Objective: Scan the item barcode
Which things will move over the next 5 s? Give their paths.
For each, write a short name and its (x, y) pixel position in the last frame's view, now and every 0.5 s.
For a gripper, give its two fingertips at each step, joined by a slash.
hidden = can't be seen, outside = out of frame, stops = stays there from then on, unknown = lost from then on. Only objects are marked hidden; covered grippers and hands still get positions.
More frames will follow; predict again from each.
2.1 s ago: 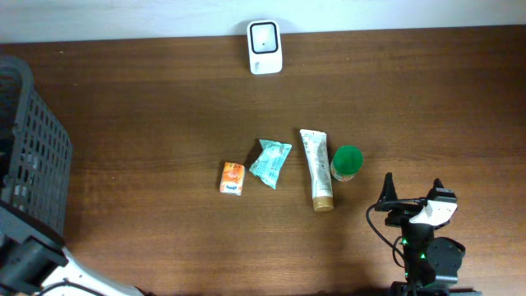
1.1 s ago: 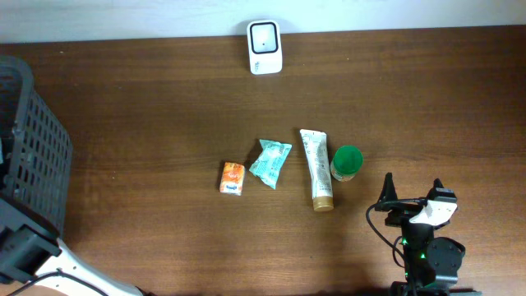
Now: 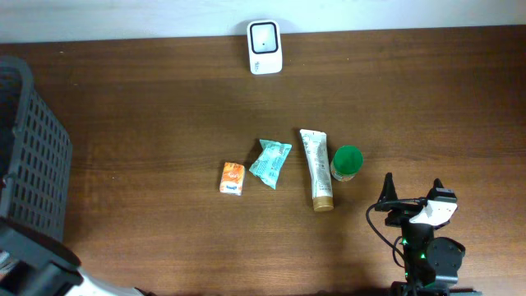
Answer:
green and white 3M pouch: hidden hidden hidden (169, 111) (182, 147) (183, 159) stops
robot's left gripper: outside outside (64, 41)/(64, 41) (171, 99)/(171, 99) (186, 130)/(186, 130) (169, 144)/(202, 139) (183, 136)/(183, 136) (177, 139)/(177, 139) (182, 136)/(182, 136) (188, 137)/(188, 137) (153, 79)/(171, 79)

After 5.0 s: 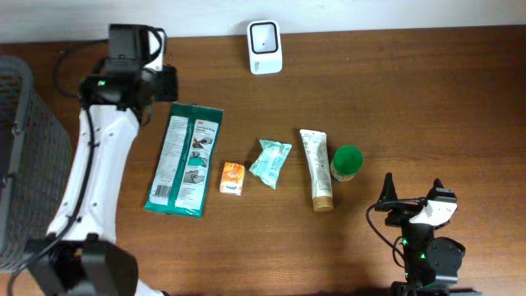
jar with green lid: (346, 163) (346, 163) (346, 163) (346, 163) (346, 163) (346, 163) (347, 161) (348, 148) (347, 154) (347, 159) (346, 160)
robot's left gripper: (155, 79)/(171, 79) (120, 80)/(151, 75) (118, 81)/(159, 75) stops
robot's right gripper: (389, 175)/(432, 181) (387, 175)/(429, 180) (378, 166)/(420, 167) (368, 135)/(406, 145) (333, 149)/(370, 157) (328, 155)/(360, 162) (340, 160)/(358, 162) (342, 153)/(354, 142) (343, 164)/(349, 145) (332, 152)/(362, 131) (331, 152)/(365, 155)

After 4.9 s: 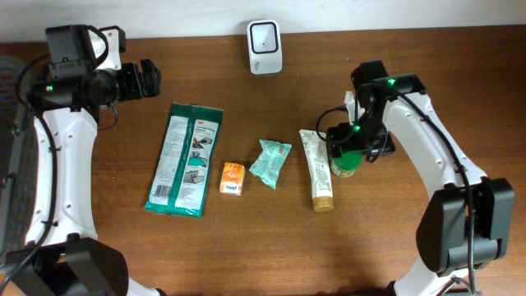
jar with green lid: (346, 160) (347, 161) (348, 162) (350, 163) (345, 152) (322, 105) (302, 90) (285, 113) (269, 126) (268, 115) (267, 104)
robot's right gripper: (332, 155)/(366, 154) (333, 143)/(366, 159) (341, 148)/(363, 159) (341, 155)/(367, 168) (341, 154)/(364, 163) (317, 101)/(338, 106) (291, 85)/(312, 86) (287, 127)/(303, 137) (267, 107)/(276, 125) (269, 95)/(274, 114) (278, 89)/(282, 108)

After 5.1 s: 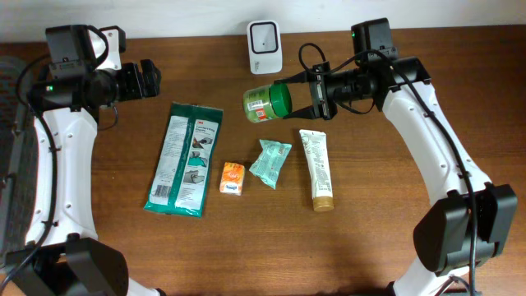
jar with green lid: (267, 103) (288, 91) (277, 23) (266, 12) (266, 17) (266, 23) (274, 36) (312, 100) (379, 140) (412, 149) (416, 149)
robot's right gripper: (278, 89)/(282, 108) (289, 83)/(302, 91) (267, 20)/(283, 19) (264, 24)/(279, 21) (263, 32)/(278, 29) (263, 32)/(278, 29) (269, 35)/(285, 31) (306, 109)/(321, 105) (381, 136)/(396, 139) (410, 139)/(430, 148) (403, 135)/(440, 152)

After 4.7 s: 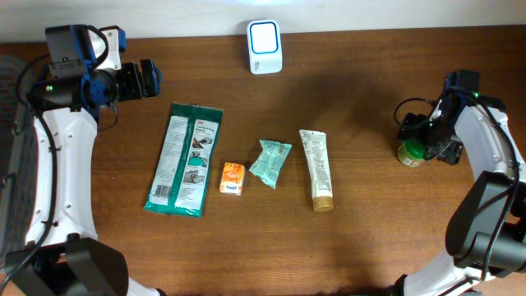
jar with green lid: (414, 150) (417, 149) (425, 150) (434, 151) hidden (436, 150) (436, 150) (436, 150) hidden (436, 150) hidden
white tube with gold cap: (318, 169) (318, 169) (318, 169) (318, 169) (318, 169) (318, 169) (329, 164) (345, 154) (347, 142) (348, 144) (351, 150)
robot's right gripper: (402, 139)/(437, 155) (403, 128)/(427, 138) (387, 149)/(388, 150) (418, 145)/(420, 145) (359, 132)/(363, 134) (298, 172)/(305, 172) (308, 189)/(317, 189) (349, 160)/(357, 162) (338, 123)/(346, 125) (319, 126)/(325, 130) (315, 160)/(322, 163)

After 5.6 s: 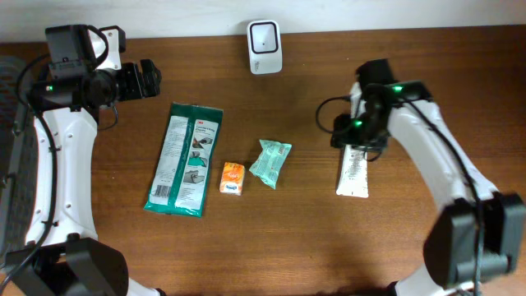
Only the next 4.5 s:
white tube with gold cap: (355, 158) (355, 158) (350, 154) (338, 146) (325, 121) (305, 88) (290, 44) (287, 34) stops
robot's right gripper: (335, 143)/(359, 146) (348, 157)/(369, 163) (348, 164)/(352, 165) (329, 156)/(329, 156) (318, 131)/(318, 131) (304, 116)/(305, 116) (285, 56)/(285, 56) (291, 39)/(291, 39) (297, 42)/(297, 42) (298, 46)/(298, 45)

